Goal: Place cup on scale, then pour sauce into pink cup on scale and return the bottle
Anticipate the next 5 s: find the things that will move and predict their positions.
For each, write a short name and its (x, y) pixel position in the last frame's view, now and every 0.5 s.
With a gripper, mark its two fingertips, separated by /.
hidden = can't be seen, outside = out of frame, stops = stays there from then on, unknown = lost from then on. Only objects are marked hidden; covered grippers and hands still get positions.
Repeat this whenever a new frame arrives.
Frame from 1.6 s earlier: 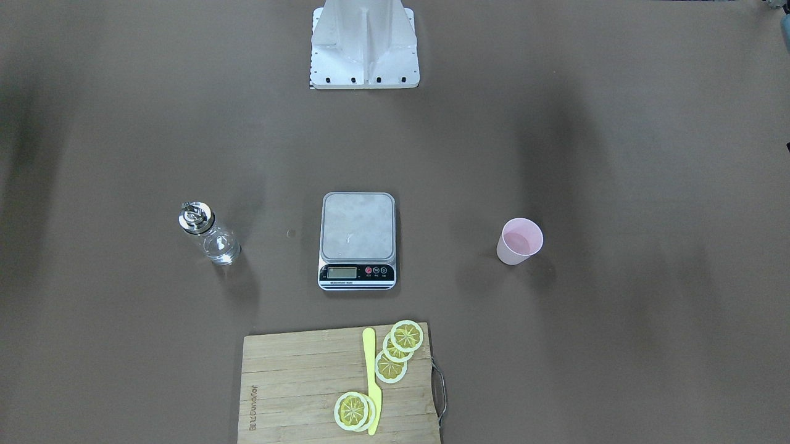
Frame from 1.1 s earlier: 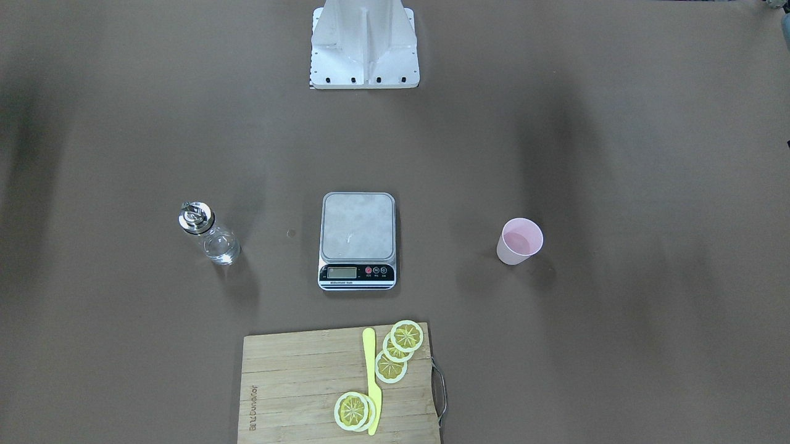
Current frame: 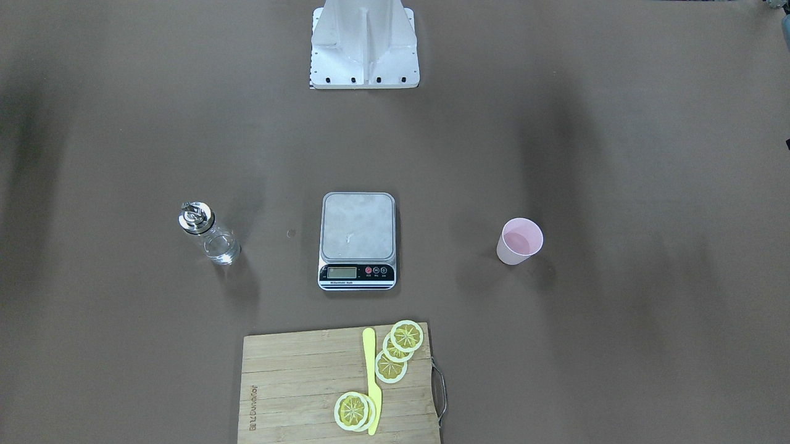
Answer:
robot's left gripper: outside outside outside outside/(789, 147) outside/(788, 149) outside/(784, 158) (745, 172)/(701, 177) (638, 188)/(594, 196) (586, 208)/(544, 216) (573, 227)/(533, 235) (564, 230)/(526, 236)

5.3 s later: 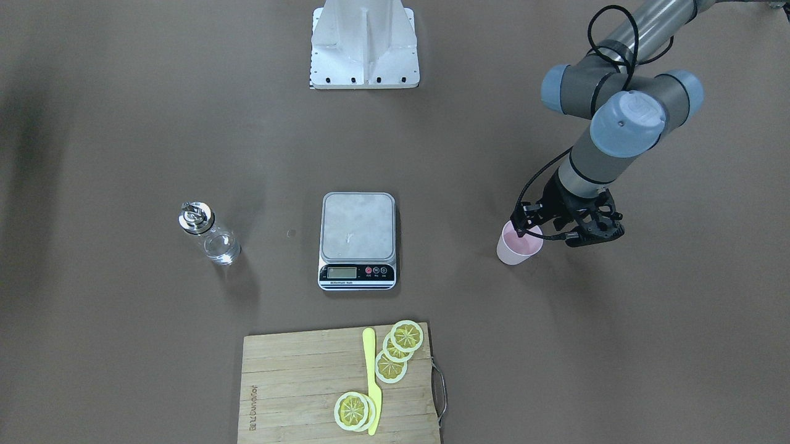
pink cup: (520, 241) (518, 239) (517, 238) (475, 227) (415, 211) (375, 204) (361, 211) stops
robot's left gripper: (554, 227)/(520, 232) (542, 230)/(528, 232) (532, 232)/(532, 232) (522, 226)/(521, 226) (445, 202)/(444, 203) (385, 193)/(384, 193) (376, 201)/(375, 201) (376, 202)/(375, 202) (376, 205)/(374, 206) (391, 194)/(360, 203) (439, 176)/(392, 184)

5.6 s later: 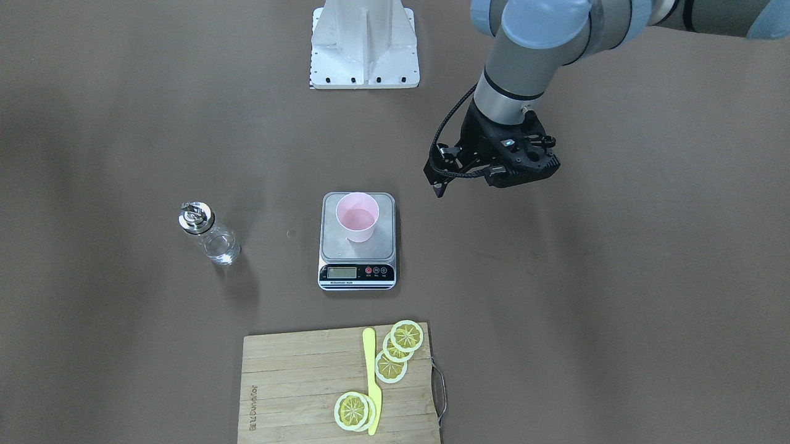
robot's left gripper: (486, 182)/(439, 192) (515, 187)/(469, 198) (539, 194)/(493, 204) (565, 192)/(518, 201) (594, 196)/(548, 208) (611, 201)/(565, 214) (611, 206)/(566, 221) stops
robot's right gripper: outside (15, 136)/outside (107, 140)/(34, 165) (145, 142)/(75, 156) (175, 135)/(116, 149) (183, 134)/(130, 147) (203, 154)/(154, 167) (234, 171)/(187, 185) (229, 182)/(182, 195) (225, 193)/(177, 206) (225, 209)/(176, 221)

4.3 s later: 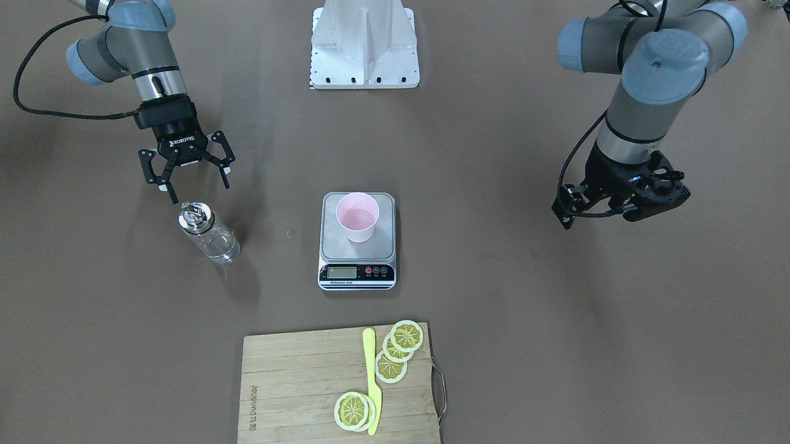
glass bottle with metal spout: (210, 234) (210, 234) (210, 234) (209, 234) (209, 234) (208, 237) (205, 242) (203, 248) (220, 241) (241, 230) (262, 220)
robot's left gripper: (610, 209)/(566, 224) (610, 210)/(566, 224) (611, 210)/(566, 225) (610, 211)/(566, 226) (609, 211)/(564, 226) (609, 212)/(565, 227) (609, 212)/(564, 227) (609, 211)/(564, 226) (624, 214)/(577, 228) (701, 216)/(648, 222) (757, 204)/(701, 202)
robot's right gripper: (226, 189)/(179, 202) (226, 203)/(177, 215) (228, 214)/(179, 226) (232, 228)/(185, 241) (233, 235)/(185, 249) (233, 238)/(186, 251) (231, 244)/(197, 254) (226, 257)/(190, 267) (226, 261)/(188, 271) (240, 253)/(204, 258) (268, 237)/(241, 236)

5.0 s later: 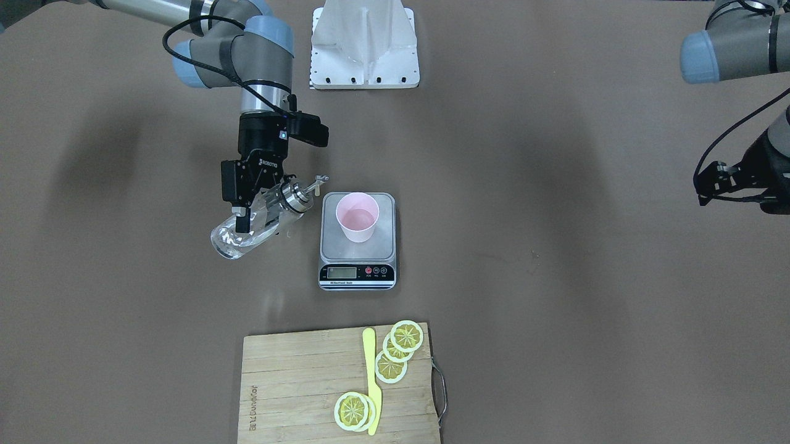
glass bottle with metal spout: (263, 220) (260, 226) (256, 233) (257, 234) (265, 228) (272, 223) (272, 221) (274, 221) (277, 221) (280, 222) (270, 224)
robot's left gripper: (758, 204)/(702, 202) (771, 201)/(715, 200) (772, 203)/(717, 202) (774, 204)/(719, 203) (775, 204)/(720, 204) (777, 205)/(722, 205) stops
robot's right gripper: (269, 236)/(242, 236) (258, 240)/(239, 237) (252, 248)/(236, 244) (256, 253)/(243, 248) (261, 248)/(252, 241) (264, 241)/(259, 232) (263, 239)/(262, 230) (262, 238)/(262, 229) (270, 238)/(265, 228) (276, 241)/(264, 233) (278, 245)/(257, 239)

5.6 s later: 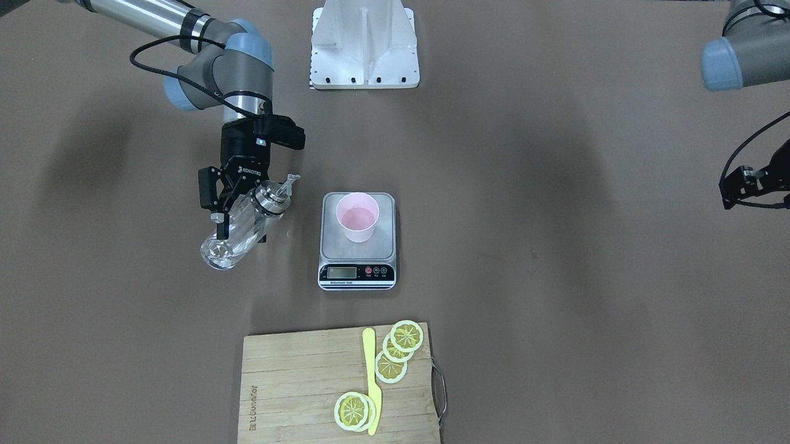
glass bottle with metal spout: (246, 226) (204, 227) (163, 228) (150, 234) (136, 239) (133, 242) stops
robot's right gripper: (256, 244)/(223, 241) (225, 241)/(185, 241) (186, 246)/(143, 248) (159, 245)/(118, 248) (156, 251)/(117, 254) (158, 254)/(120, 256) (158, 255)/(122, 258) (156, 260)/(120, 263) (159, 258)/(116, 262) (162, 254)/(110, 260) (147, 232)/(94, 238)

